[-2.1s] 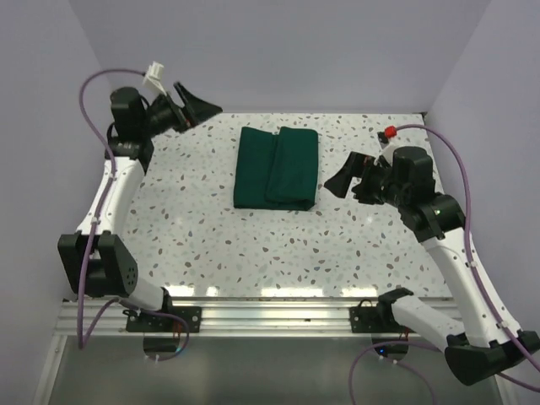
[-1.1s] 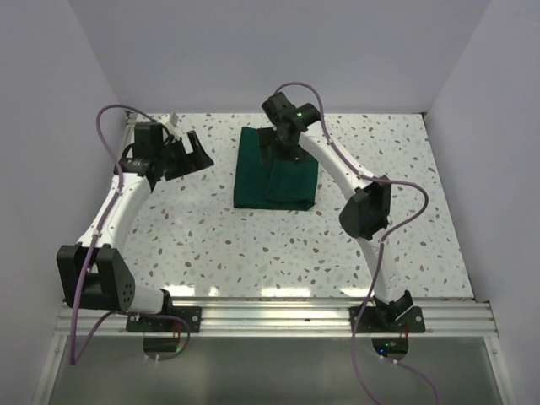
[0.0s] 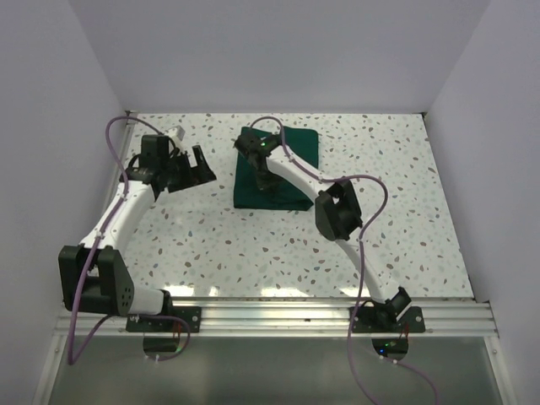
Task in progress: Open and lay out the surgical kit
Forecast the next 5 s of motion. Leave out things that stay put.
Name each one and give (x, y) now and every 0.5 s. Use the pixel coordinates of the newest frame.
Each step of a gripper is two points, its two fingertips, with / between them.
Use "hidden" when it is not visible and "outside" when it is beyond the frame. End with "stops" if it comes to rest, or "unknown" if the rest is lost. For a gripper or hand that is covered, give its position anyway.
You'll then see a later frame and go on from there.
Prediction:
dark green surgical drape: (276, 169) (284, 171) (298, 172) (304, 171) (306, 169) (306, 169) (306, 169) (306, 169) (304, 171) (295, 172) (281, 171)
robot's left gripper: (191, 184)/(215, 177) (213, 163)/(236, 160) (257, 182)/(279, 185) (267, 185)/(274, 186) (269, 182)/(269, 182) (227, 158)/(251, 160) (278, 180)/(298, 192) (268, 184)/(285, 192) (270, 192)/(270, 192) (248, 163)/(248, 163) (166, 191)/(194, 186)
robot's right gripper: (273, 190)/(273, 190) (318, 160)/(318, 160) (340, 184)/(367, 181) (343, 159)/(372, 160) (345, 150)/(373, 154) (337, 155)/(364, 159) (340, 162)/(367, 166) (348, 165)/(376, 169) (349, 166)/(377, 170) (349, 165)/(377, 169) (343, 153)/(370, 158)

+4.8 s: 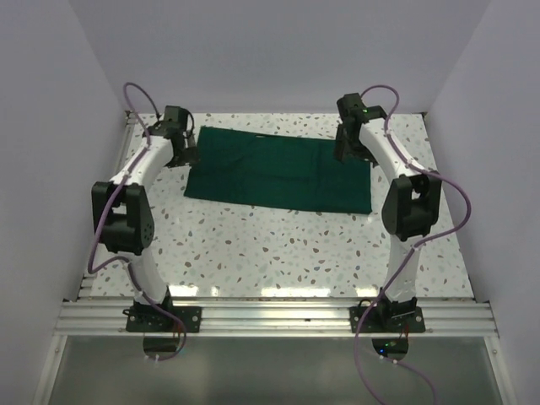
dark green surgical drape: (281, 171) (281, 171) (281, 171) (281, 171) (281, 171) (281, 171) (280, 171) (282, 176) (285, 183) (288, 186) (288, 186)
robot's left gripper: (162, 170)/(190, 165) (169, 188)/(197, 183) (168, 193)/(196, 188) (169, 191)/(197, 186) (174, 190)/(201, 186) (176, 186)/(203, 182) (176, 175)/(203, 170) (172, 150)/(200, 144) (173, 159)/(201, 152) (192, 200)/(217, 190) (205, 200)/(227, 188)
robot's right gripper: (346, 161)/(373, 165) (353, 135)/(378, 144) (358, 145)/(377, 154) (367, 155)/(372, 158) (368, 155)/(369, 155) (373, 148)/(373, 148) (330, 142)/(330, 142) (345, 212)/(345, 212) (367, 251)/(367, 251) (355, 234)/(355, 234) (351, 222)/(351, 222)

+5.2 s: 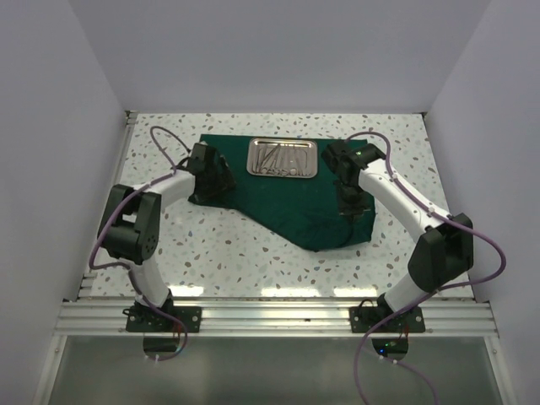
dark green surgical drape: (289, 186) (289, 186) (289, 186) (289, 188) (276, 207) (274, 215) (274, 216) (274, 216) (274, 211) (271, 188) (269, 177)
steel tray of instruments: (283, 158) (283, 158) (283, 158) (281, 158) (273, 167) (271, 170) (271, 170) (271, 170) (271, 164) (268, 142) (265, 133)
robot's left gripper: (211, 196)/(233, 185) (227, 181)/(228, 180) (225, 178)/(225, 178) (217, 180)/(218, 179) (199, 240)/(205, 239) (182, 268)/(211, 257) (192, 229)/(221, 221) (188, 231)/(217, 222) (196, 186)/(220, 179) (193, 147)/(213, 139) (184, 144)/(206, 132)
robot's right gripper: (352, 222)/(352, 222) (353, 222)/(353, 222) (352, 222)/(352, 222) (350, 222)/(350, 222) (358, 235)/(358, 235) (351, 243)/(384, 251) (342, 221)/(366, 228) (332, 209)/(332, 209) (335, 179)/(335, 179) (326, 149)/(326, 149) (316, 131)/(326, 144)

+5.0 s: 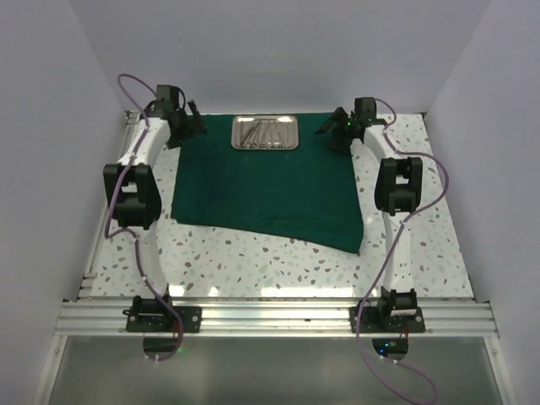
dark green surgical drape: (269, 177) (269, 177) (269, 177) (269, 177) (269, 177) (270, 177) (267, 185) (267, 187) stops
robot's left gripper: (182, 143)/(204, 131) (192, 217)/(215, 204) (192, 231)/(209, 217) (193, 229)/(204, 220) (198, 219)/(201, 217) (201, 217)/(201, 217) (196, 244)/(203, 240) (180, 252)/(208, 240) (205, 222)/(229, 214) (200, 239)/(226, 233) (194, 216)/(223, 212)
robot's right gripper: (316, 132)/(327, 145) (324, 130)/(337, 146) (323, 174)/(340, 187) (329, 185)/(347, 196) (330, 188)/(349, 198) (332, 192)/(351, 202) (332, 195)/(351, 205) (332, 202)/(351, 211) (329, 218)/(329, 218) (329, 238)/(329, 238) (328, 223)/(344, 228)

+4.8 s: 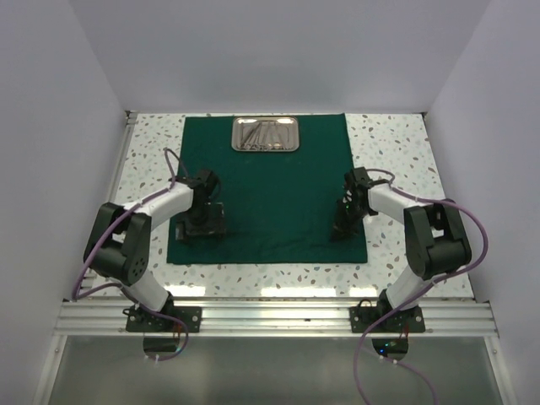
robot's left gripper: (190, 245)/(219, 241) (211, 186)/(239, 180) (268, 220)/(292, 223) (258, 230)/(282, 232) (240, 243)/(266, 247) (260, 195)/(287, 200) (244, 145)/(270, 141) (241, 142)/(265, 138) (244, 128)/(268, 126) (247, 130)/(270, 128) (248, 109)/(273, 108)
robot's right gripper: (332, 240)/(332, 240) (325, 184)/(347, 191) (335, 199)/(339, 200) (336, 205)/(339, 206) (337, 208)/(339, 208) (333, 197)/(342, 199) (334, 200)/(346, 203) (336, 207)/(348, 209) (336, 209)/(347, 212) (337, 216)/(346, 218) (332, 213)/(342, 215)

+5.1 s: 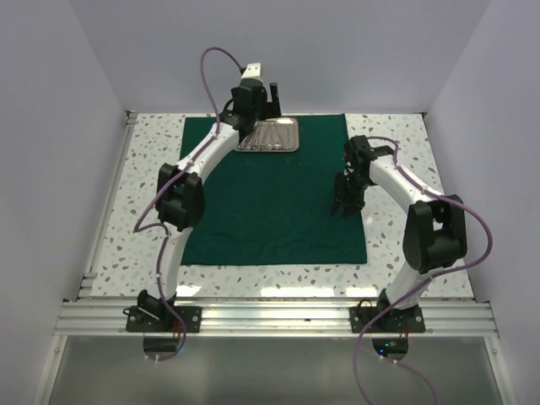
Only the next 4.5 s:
steel tray of instruments: (265, 134) (265, 134) (265, 134) (265, 134) (266, 133) (268, 131) (270, 130) (269, 139) (268, 154) (271, 156)
robot's left gripper: (252, 108)/(277, 105) (254, 153)/(270, 143) (257, 165)/(269, 154) (254, 160)/(262, 149) (254, 151)/(261, 141) (255, 148)/(259, 142) (258, 144)/(258, 143) (253, 153)/(253, 152) (256, 171)/(256, 170) (259, 178)/(263, 168)
robot's right gripper: (332, 214)/(342, 216) (339, 234)/(349, 236) (341, 239)/(351, 241) (339, 242)/(348, 244) (335, 237)/(343, 240) (334, 237)/(342, 239) (334, 237)/(341, 239) (332, 238)/(340, 240) (331, 238)/(338, 239) (335, 239)/(343, 240)

